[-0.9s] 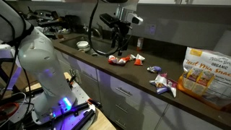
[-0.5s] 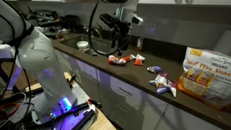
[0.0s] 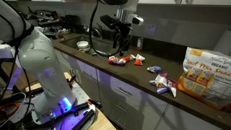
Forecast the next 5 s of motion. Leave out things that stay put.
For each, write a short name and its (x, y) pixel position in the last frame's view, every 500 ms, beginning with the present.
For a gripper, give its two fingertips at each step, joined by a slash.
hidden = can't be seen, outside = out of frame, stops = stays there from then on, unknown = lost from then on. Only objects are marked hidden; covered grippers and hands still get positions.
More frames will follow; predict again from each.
purple and white snack packet: (160, 84) (160, 84) (160, 84) (160, 85) (160, 85) (160, 85) (159, 85) (157, 84) (148, 75) (137, 67) (134, 64)
gripper: (121, 56)/(115, 49) (131, 60)/(123, 53) (142, 66)/(133, 61) (149, 71)/(139, 67) (162, 77)/(149, 74) (165, 84)/(153, 80) (161, 86)/(153, 83) (158, 85)/(155, 84) (149, 77)/(146, 76) (135, 66)/(133, 65) (134, 63)/(132, 62)

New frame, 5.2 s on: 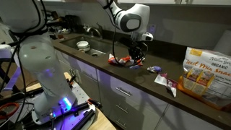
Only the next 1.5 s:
purple and white snack packet: (135, 65) (132, 70) stops
gripper: (135, 64)/(133, 62) (138, 64)/(133, 61) (144, 62)/(135, 57) (143, 56)/(133, 51)

